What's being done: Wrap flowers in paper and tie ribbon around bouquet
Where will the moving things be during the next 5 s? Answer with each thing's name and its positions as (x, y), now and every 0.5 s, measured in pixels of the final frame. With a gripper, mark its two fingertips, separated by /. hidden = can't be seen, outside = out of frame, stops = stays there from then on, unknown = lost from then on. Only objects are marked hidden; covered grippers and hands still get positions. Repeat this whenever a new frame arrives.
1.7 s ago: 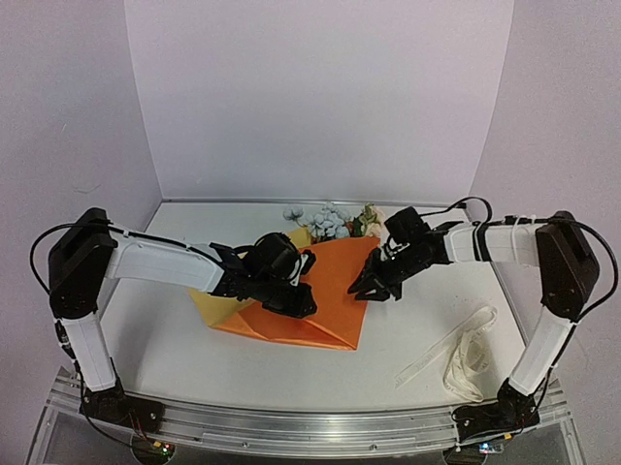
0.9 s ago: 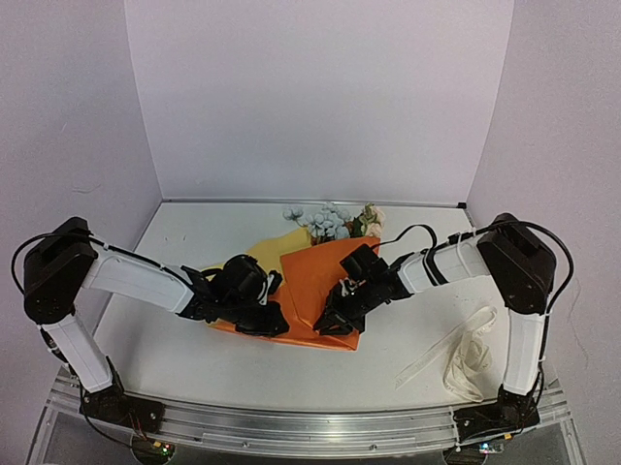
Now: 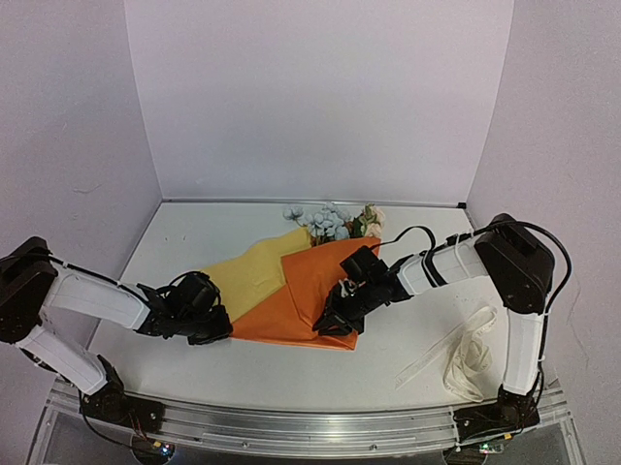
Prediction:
orange and yellow wrapping paper: (294, 290) (294, 290) (294, 290) (294, 290) (294, 290) (294, 289) (296, 288) (310, 284) (318, 282) (321, 280) (323, 279)
left gripper: (232, 331)/(228, 336) (210, 327)/(207, 333) (223, 325)/(218, 330) (224, 328)/(220, 333) (224, 331)/(221, 335) (226, 327)/(223, 331) (232, 318)/(230, 322) (261, 304)/(259, 308) (278, 303)/(276, 307) (284, 298)/(282, 302) (290, 296)/(289, 299)
right gripper: (312, 328)/(318, 333) (312, 328)/(318, 333) (298, 311)/(305, 317) (293, 317)/(299, 322) (288, 323)/(294, 328) (285, 332)/(291, 336) (284, 340)/(289, 345) (285, 341)/(290, 345) (286, 342)/(291, 347) stops

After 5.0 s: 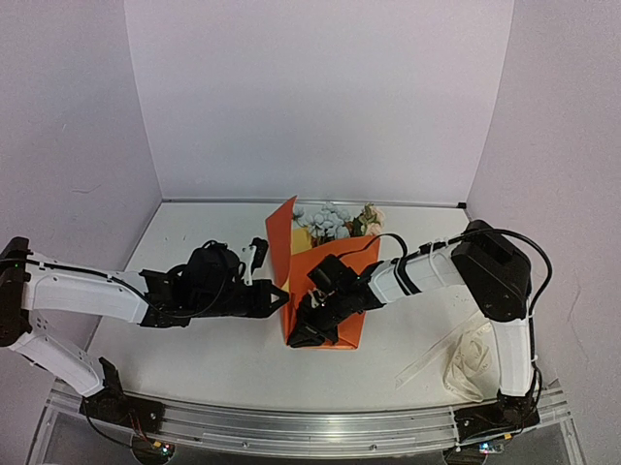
orange and yellow wrapping paper: (323, 279) (326, 280) (328, 281) (329, 285) (330, 288) stops
left gripper: (289, 295)/(288, 299) (307, 297)/(306, 300) (322, 300)/(321, 304) (334, 309)/(332, 313) (346, 318)/(343, 321) (334, 324)/(331, 328) (320, 330)/(316, 333) (305, 335)/(301, 339) (303, 337)/(299, 341) (303, 335)/(299, 338) (304, 322)/(301, 326)
right gripper: (287, 343)/(292, 347) (320, 347)/(329, 351) (346, 342)/(357, 346) (353, 314)/(363, 319) (361, 287)/(368, 291) (360, 286)/(367, 291) (358, 290)/(366, 295) (356, 294)/(364, 299) (336, 322)/(342, 326) (337, 333)/(343, 337) (339, 337)/(344, 340)

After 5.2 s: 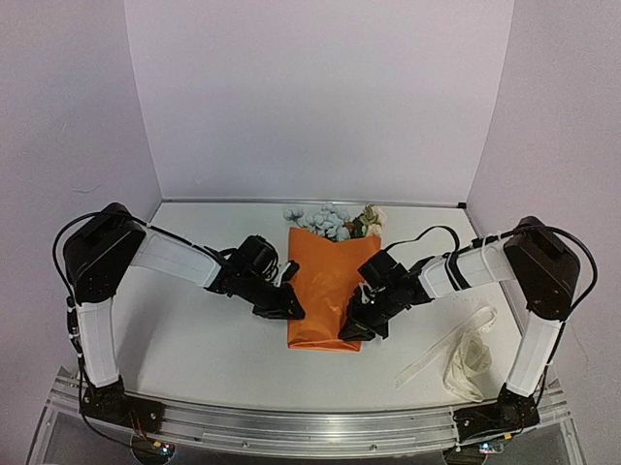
left gripper: (306, 314)/(302, 318) (299, 290)/(295, 295) (296, 261)/(293, 266) (293, 230)/(290, 235) (277, 219)/(271, 226) (284, 257)/(279, 263) (293, 281)/(288, 286) (296, 286)/(291, 291) (299, 291)/(294, 297) (299, 288)/(293, 294) (301, 273)/(297, 278)
right gripper: (339, 337)/(343, 340) (338, 337)/(342, 340) (337, 338)/(342, 342) (336, 338)/(342, 342) (335, 326)/(345, 331) (346, 320)/(357, 326) (382, 320)/(396, 327) (428, 320)/(446, 330) (473, 321)/(496, 333) (480, 318)/(492, 328) (463, 280)/(466, 283)

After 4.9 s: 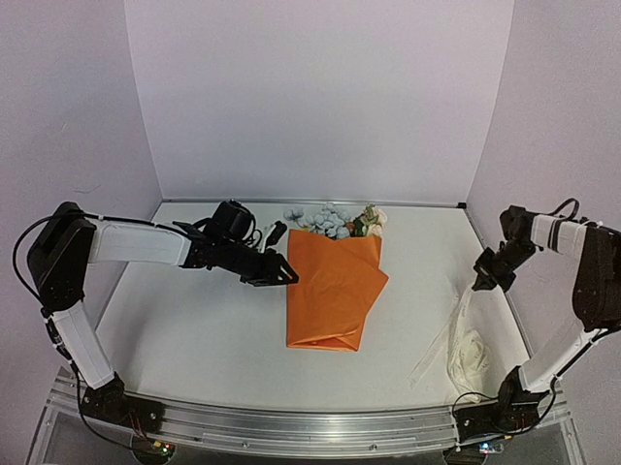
cream ribbon: (461, 351) (436, 323) (424, 321) (420, 320) (383, 315) (356, 308) (350, 307) (341, 304) (326, 294) (322, 301) (320, 310)
left gripper: (299, 278)/(295, 283) (316, 242)/(313, 247) (351, 260)/(359, 276) (367, 273)/(376, 288) (309, 212)/(310, 218) (251, 215)/(249, 218) (234, 218)/(232, 221) (215, 217)/(213, 220) (179, 208)/(177, 211) (158, 228)/(156, 232) (154, 246)/(152, 250)
right gripper: (473, 287)/(475, 290) (404, 237)/(407, 241) (371, 241)/(374, 245) (368, 241)/(371, 245) (376, 268)/(392, 278) (421, 328)/(444, 330) (427, 344)/(448, 344) (441, 325)/(450, 327) (486, 276)/(490, 279) (500, 288)/(504, 290) (499, 303)/(503, 305)

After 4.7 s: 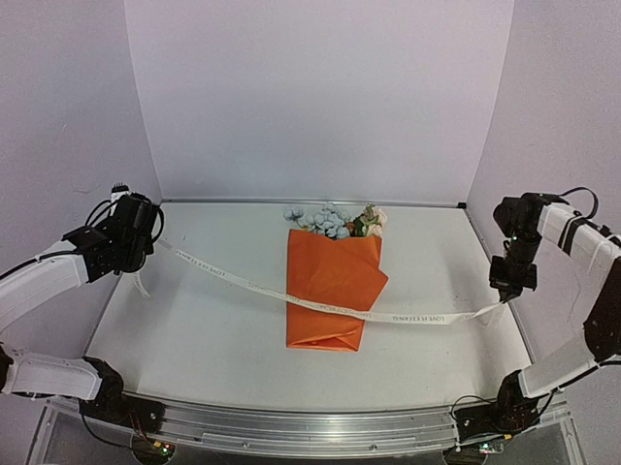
orange and yellow wrapping paper: (331, 289) (331, 289) (331, 289) (331, 289) (331, 289) (331, 289) (331, 289) (331, 289) (328, 288) (325, 283) (323, 277)
cream ribbon: (322, 306) (319, 312) (316, 318) (315, 322) (319, 323) (326, 323) (334, 323) (337, 324) (337, 324) (337, 330) (337, 340)
left gripper: (153, 238)/(151, 242) (155, 250)/(152, 254) (156, 261)/(154, 265) (163, 269)/(117, 303) (174, 279)/(133, 310) (200, 280)/(168, 301) (253, 280)/(233, 290) (286, 289)/(274, 295) (282, 308)/(276, 314) (273, 316)/(269, 320) (269, 321)/(264, 325)
right gripper: (501, 300)/(505, 302) (498, 304)/(501, 306) (495, 308)/(498, 310) (495, 308)/(498, 310) (499, 309)/(505, 311) (474, 307)/(487, 312) (399, 298)/(421, 310) (359, 296)/(380, 311) (350, 295)/(366, 307) (353, 294)/(358, 297) (351, 285)/(355, 288)

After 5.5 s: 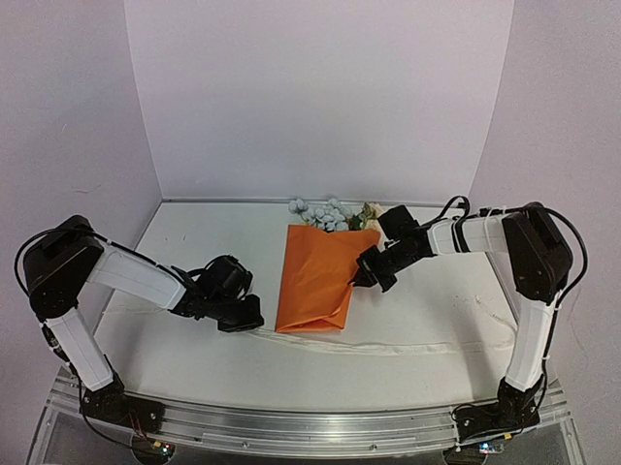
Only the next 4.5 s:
orange and yellow wrapping paper: (322, 276) (319, 282) (317, 304) (316, 312) stops
bunch of blue and peach flowers: (334, 232) (333, 236) (329, 252) (330, 257) stops
left gripper: (264, 322)/(259, 326) (265, 319)/(260, 325) (264, 318)/(259, 324) (250, 312)/(240, 319) (201, 292)/(168, 315) (185, 293)/(150, 311) (187, 293)/(157, 307) (187, 290)/(172, 299) (186, 284)/(177, 291) (186, 273)/(179, 280)
right gripper: (349, 282)/(353, 286) (345, 286)/(350, 290) (345, 310)/(350, 314) (345, 316)/(365, 337) (386, 330)/(418, 345) (429, 344)/(463, 358) (452, 343)/(489, 363) (457, 346)/(484, 366) (465, 344)/(478, 353) (466, 323)/(471, 327)

